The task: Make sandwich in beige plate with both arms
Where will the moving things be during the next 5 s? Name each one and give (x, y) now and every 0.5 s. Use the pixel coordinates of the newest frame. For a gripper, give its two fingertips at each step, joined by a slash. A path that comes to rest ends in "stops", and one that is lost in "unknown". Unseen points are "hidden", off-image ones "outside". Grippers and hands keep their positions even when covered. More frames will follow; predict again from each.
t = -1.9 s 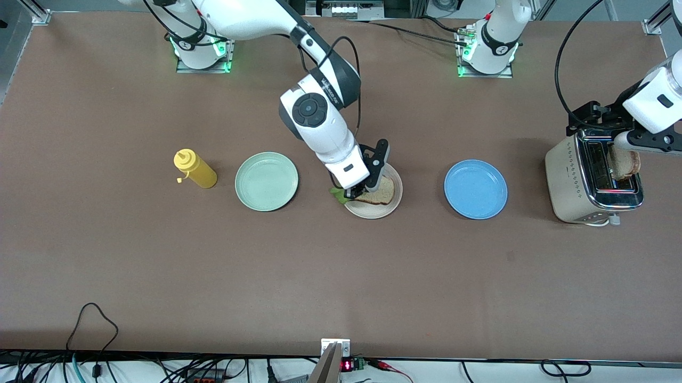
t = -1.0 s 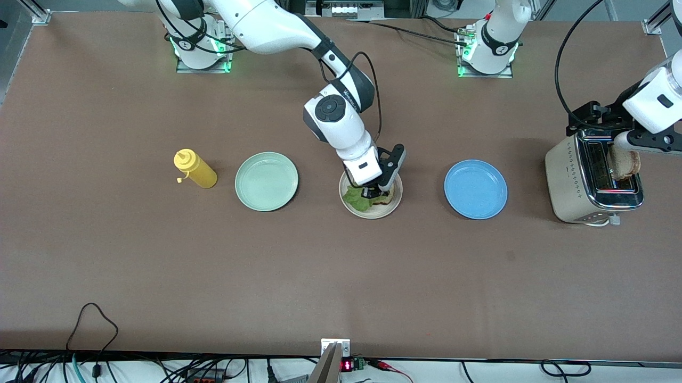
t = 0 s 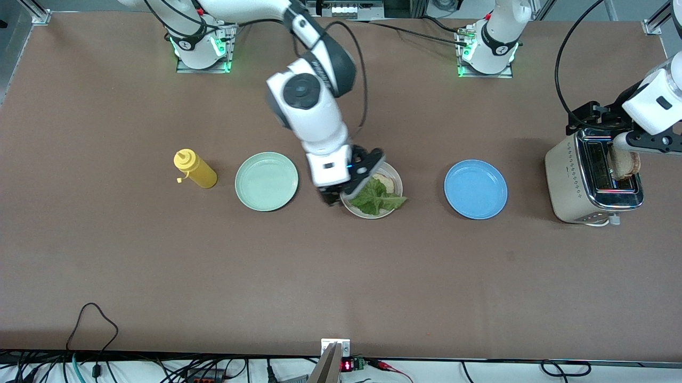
slice of bread: (623, 162) (623, 162) (623, 162) (623, 162) (623, 162) (623, 162) (625, 160) (631, 156) (614, 160) (526, 160) (420, 149)
robot's left gripper: (569, 131)/(610, 136) (569, 135)/(607, 138) (616, 152)/(657, 151) (638, 160)/(678, 162) (625, 158)/(660, 160) (619, 156)/(646, 158) (624, 157)/(629, 157) (638, 149)/(641, 149) (642, 147)/(646, 148) (537, 149)/(540, 150) (429, 142)/(432, 143)
robot's right gripper: (342, 204)/(363, 179) (269, 215)/(299, 192) (192, 209)/(231, 198) (145, 193)/(187, 191) (83, 189)/(125, 191) (62, 156)/(104, 161) (71, 133)/(113, 138) (66, 134)/(108, 140) (66, 134)/(108, 139) (68, 131)/(110, 136) (63, 123)/(107, 126)

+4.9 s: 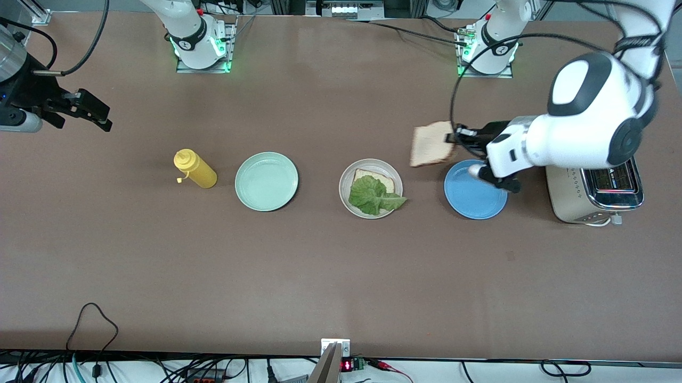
slice of bread: (433, 144) (373, 171) (372, 176) (371, 180) stops
robot's left gripper: (447, 138)/(450, 139) (386, 169)/(388, 170) (380, 178)/(381, 179) (382, 179)/(384, 182) (392, 181)/(402, 196) (430, 175)/(442, 197) (482, 164)/(504, 188) (524, 136)/(555, 158) (570, 130)/(610, 148) (577, 142)/(619, 149) (562, 126)/(606, 134)

